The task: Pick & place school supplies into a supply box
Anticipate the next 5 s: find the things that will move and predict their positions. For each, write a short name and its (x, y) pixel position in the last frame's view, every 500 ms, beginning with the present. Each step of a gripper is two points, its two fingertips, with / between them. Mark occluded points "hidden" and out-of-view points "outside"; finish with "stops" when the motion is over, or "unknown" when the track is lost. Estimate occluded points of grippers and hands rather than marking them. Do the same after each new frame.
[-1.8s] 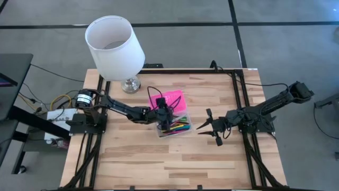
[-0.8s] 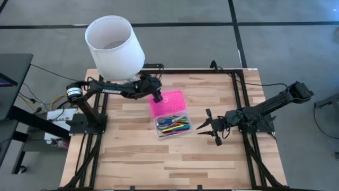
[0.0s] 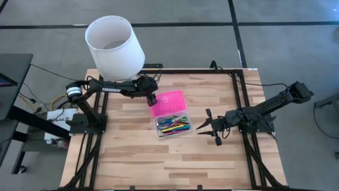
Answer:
clear supply box with pink lid: (171, 114) (172, 117) (172, 121) (173, 123) stops
robot's left gripper: (152, 88)/(155, 93) (152, 93)/(155, 99) (151, 100)/(152, 106) (150, 105)/(152, 111) (149, 106)/(151, 112) (149, 105)/(151, 112) (148, 104)/(150, 110) (145, 104)/(146, 111) (141, 102)/(142, 109) (139, 97)/(141, 103) (143, 100)/(144, 106)
robot's right gripper: (197, 134)/(196, 130) (197, 134)/(196, 130) (199, 138)/(198, 134) (204, 143)/(203, 140) (203, 146)/(203, 143) (202, 144)/(202, 141) (202, 144)/(202, 141) (202, 145)/(202, 142) (200, 149)/(200, 146) stops

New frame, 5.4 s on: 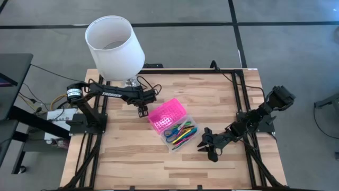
robot's left gripper: (143, 100)/(145, 106) (143, 100)/(144, 106) (144, 100)/(145, 107) (146, 105)/(146, 111) (150, 103)/(149, 109) (150, 102)/(150, 109) (150, 102)/(150, 108) stops

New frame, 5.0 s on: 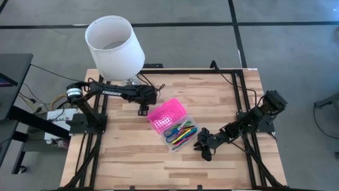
robot's left gripper: (149, 99)/(148, 106) (150, 101)/(149, 107) (155, 102)/(152, 109) (153, 104)/(151, 110) (158, 107)/(156, 113) (158, 108)/(156, 114) (160, 109)/(157, 115) (161, 110)/(157, 116) (161, 111)/(157, 116) (163, 110)/(159, 116) (165, 114)/(160, 120)

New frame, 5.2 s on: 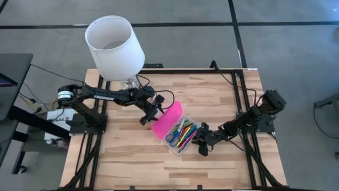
robot's left gripper: (166, 115)/(161, 121) (168, 119)/(164, 125) (170, 123)/(166, 129) (171, 123)/(167, 130) (173, 120)/(170, 127) (173, 110)/(172, 118) (173, 105)/(172, 112) (172, 104)/(172, 111) (172, 104)/(172, 111) (173, 106)/(172, 114) (163, 131)/(158, 137)
robot's right gripper: (191, 142)/(192, 139) (191, 141)/(192, 138) (189, 135)/(190, 132) (188, 126)/(189, 123) (189, 116)/(191, 113) (181, 117)/(182, 113) (178, 121)/(179, 118) (178, 122)/(179, 119) (179, 123)/(180, 120) (179, 124)/(179, 121) (181, 132)/(182, 128)

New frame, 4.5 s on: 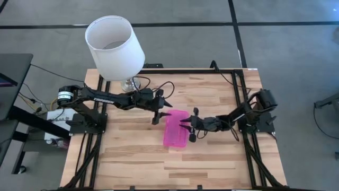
robot's left gripper: (173, 106)/(172, 114) (163, 131)/(158, 137) (160, 130)/(157, 137) (160, 127)/(158, 134) (163, 126)/(162, 133) (169, 126)/(167, 133) (168, 124)/(168, 131) (168, 122)/(168, 129) stops
robot's right gripper: (179, 124)/(179, 121) (181, 132)/(182, 128) (183, 136)/(183, 133) (192, 136)/(192, 133) (189, 132)/(190, 129) (189, 130)/(190, 126) (188, 125)/(189, 122) stops

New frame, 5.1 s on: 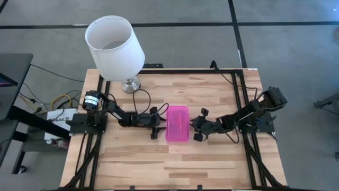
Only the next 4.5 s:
robot's left gripper: (167, 120)/(167, 127) (166, 121)/(166, 127) (166, 122)/(166, 129) (165, 122)/(165, 129) (162, 122)/(162, 128) (158, 114)/(159, 121) (143, 107)/(144, 115) (138, 106)/(138, 114) (134, 110)/(133, 118) (133, 109)/(133, 117)
robot's right gripper: (189, 124)/(190, 121) (190, 123)/(191, 120) (189, 121)/(190, 118) (191, 121)/(192, 118) (191, 122)/(192, 118) (197, 119)/(198, 115) (204, 118)/(204, 115) (203, 113)/(203, 110) (205, 113)/(205, 109) (210, 108)/(210, 105)

